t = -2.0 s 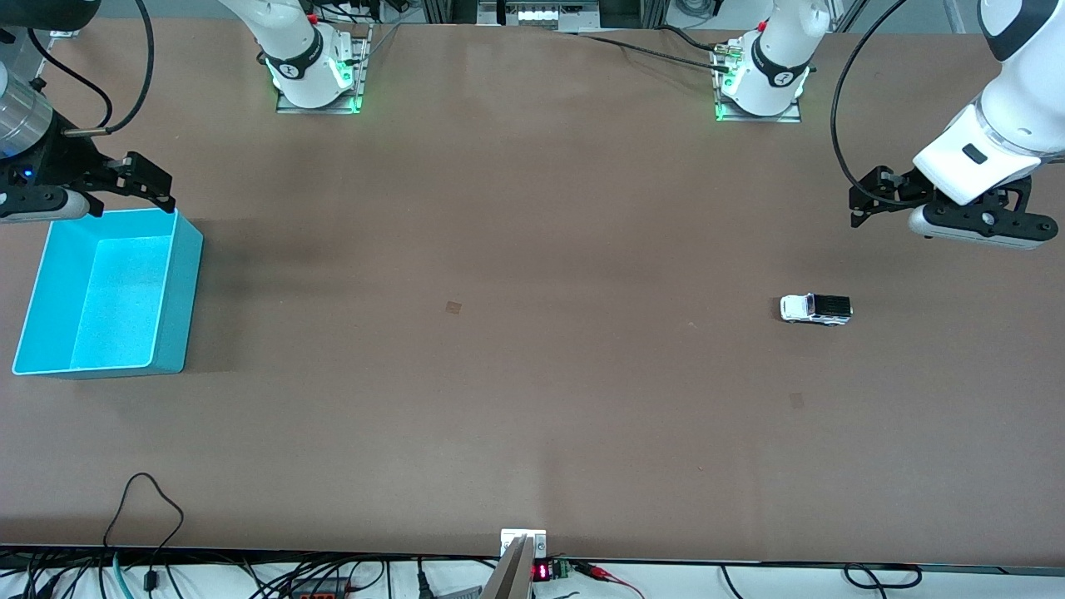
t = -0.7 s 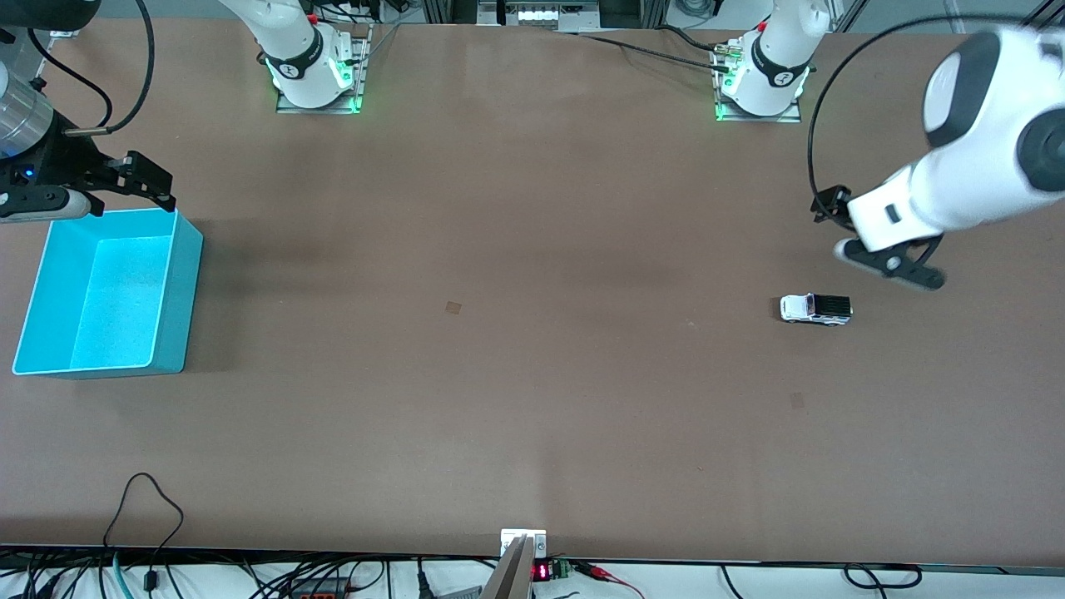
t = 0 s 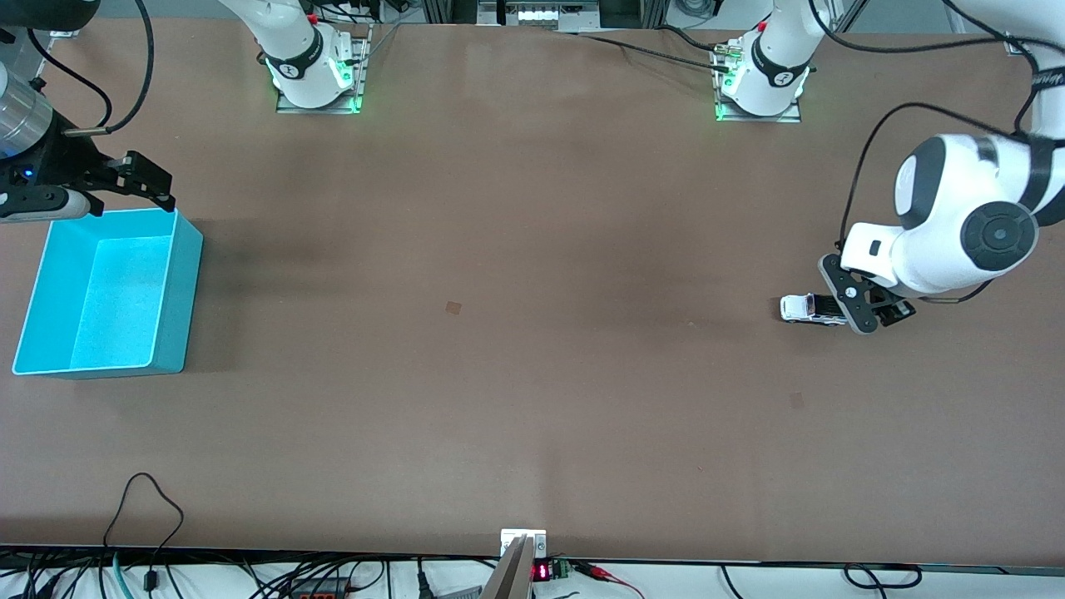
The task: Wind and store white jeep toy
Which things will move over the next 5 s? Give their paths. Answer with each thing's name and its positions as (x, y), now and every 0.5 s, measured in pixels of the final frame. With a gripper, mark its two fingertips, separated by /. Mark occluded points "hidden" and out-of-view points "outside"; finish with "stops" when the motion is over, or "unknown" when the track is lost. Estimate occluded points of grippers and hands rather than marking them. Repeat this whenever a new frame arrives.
white jeep toy: (815, 310) (815, 310) (815, 310) (815, 310) (815, 310) (815, 310) (816, 311) (824, 311) (862, 313) (892, 314) (883, 313)
robot's left gripper: (840, 262)/(867, 307) (824, 275)/(838, 318) (822, 280)/(832, 322) (821, 281)/(831, 323) (820, 283)/(830, 324) (822, 291)/(830, 329) (821, 300)/(826, 323) (822, 300)/(827, 323) (871, 303)/(876, 325) (903, 305)/(908, 327) (909, 300)/(917, 338)

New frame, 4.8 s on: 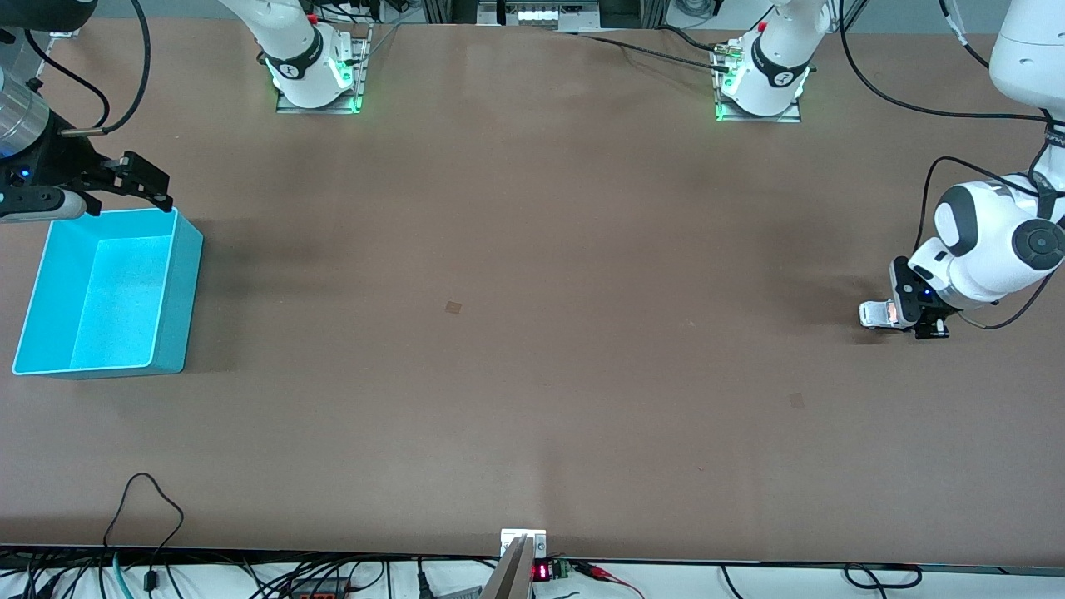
white jeep toy: (894, 314) (869, 312) (814, 308) (736, 303) (651, 297) (564, 291) (493, 287) (435, 283) (410, 280) stops
robot's left gripper: (903, 303)/(908, 329) (920, 298)/(927, 342) (917, 274)/(932, 323) (855, 241)/(893, 285) (829, 226)/(882, 261) (899, 238)/(969, 253) (905, 212)/(970, 218) (906, 210)/(972, 216) (912, 216)/(979, 222) (917, 212)/(985, 218) (922, 212)/(991, 217)
robot's right gripper: (102, 211)/(167, 207) (102, 211)/(167, 207) (102, 211)/(167, 207) (102, 211)/(167, 207) (102, 211)/(167, 207) (103, 211)/(168, 207) (103, 211)/(168, 207) (114, 219)/(178, 214) (139, 246)/(194, 219) (241, 286)/(273, 242) (353, 300)/(373, 257)

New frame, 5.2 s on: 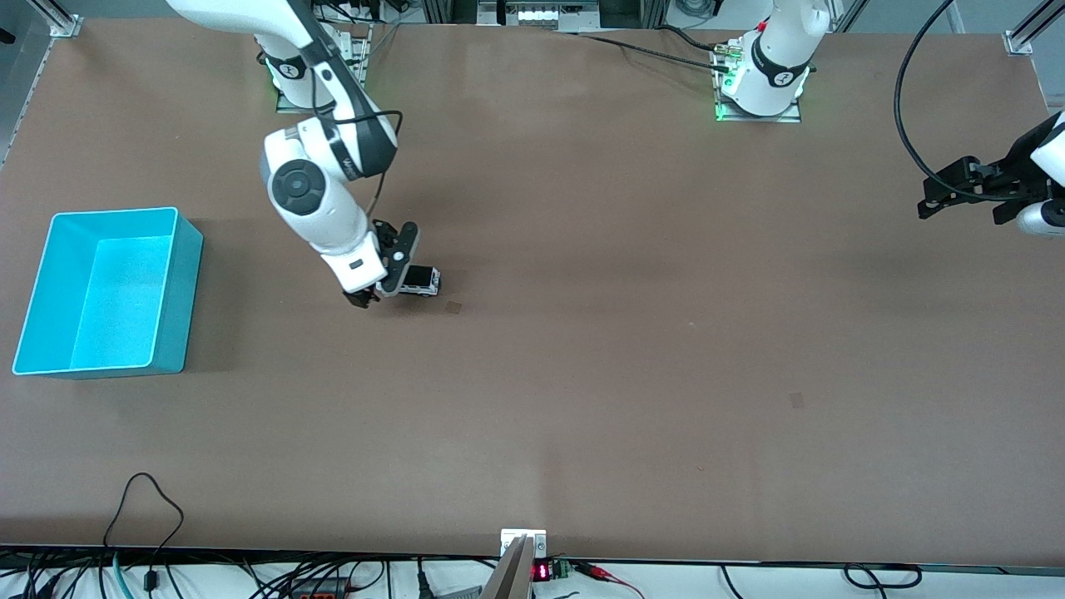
white jeep toy: (408, 280) (408, 280) (407, 280) (401, 288) (293, 307) (160, 281) (148, 277) stops
robot's right gripper: (375, 299)/(392, 257) (400, 304)/(413, 265) (411, 301)/(420, 272) (404, 302)/(411, 280) (288, 319)/(309, 300) (149, 298)/(177, 288) (84, 281)/(113, 277) (100, 274)/(127, 273) (124, 280)/(148, 277) (97, 291)/(143, 281) (64, 306)/(113, 285)

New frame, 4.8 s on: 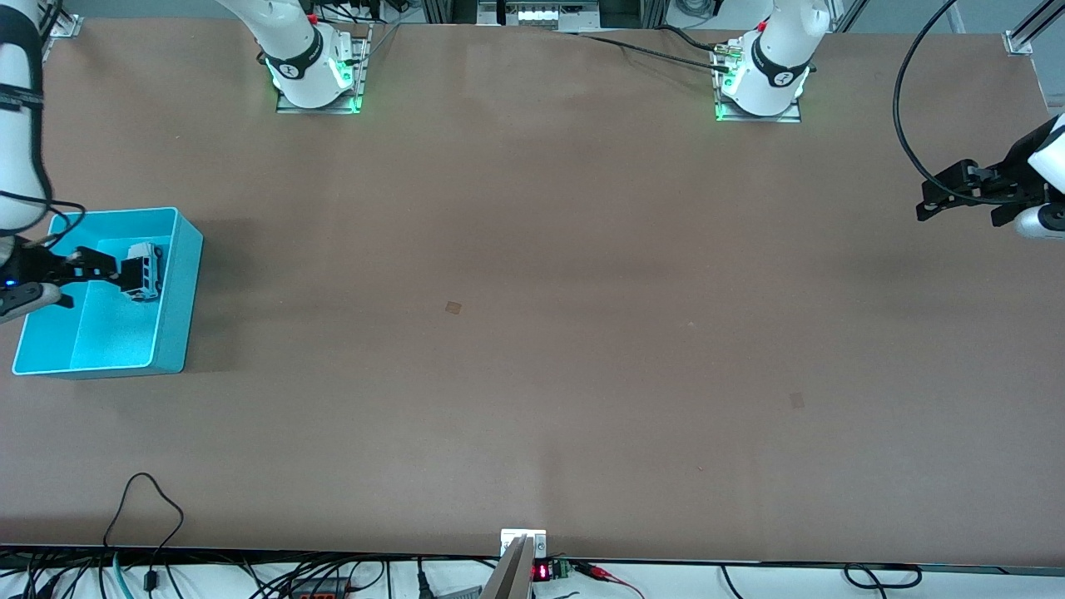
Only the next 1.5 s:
robot's right gripper: (75, 302)/(123, 282) (52, 316)/(107, 290) (76, 286)/(130, 272) (121, 226)/(180, 224)

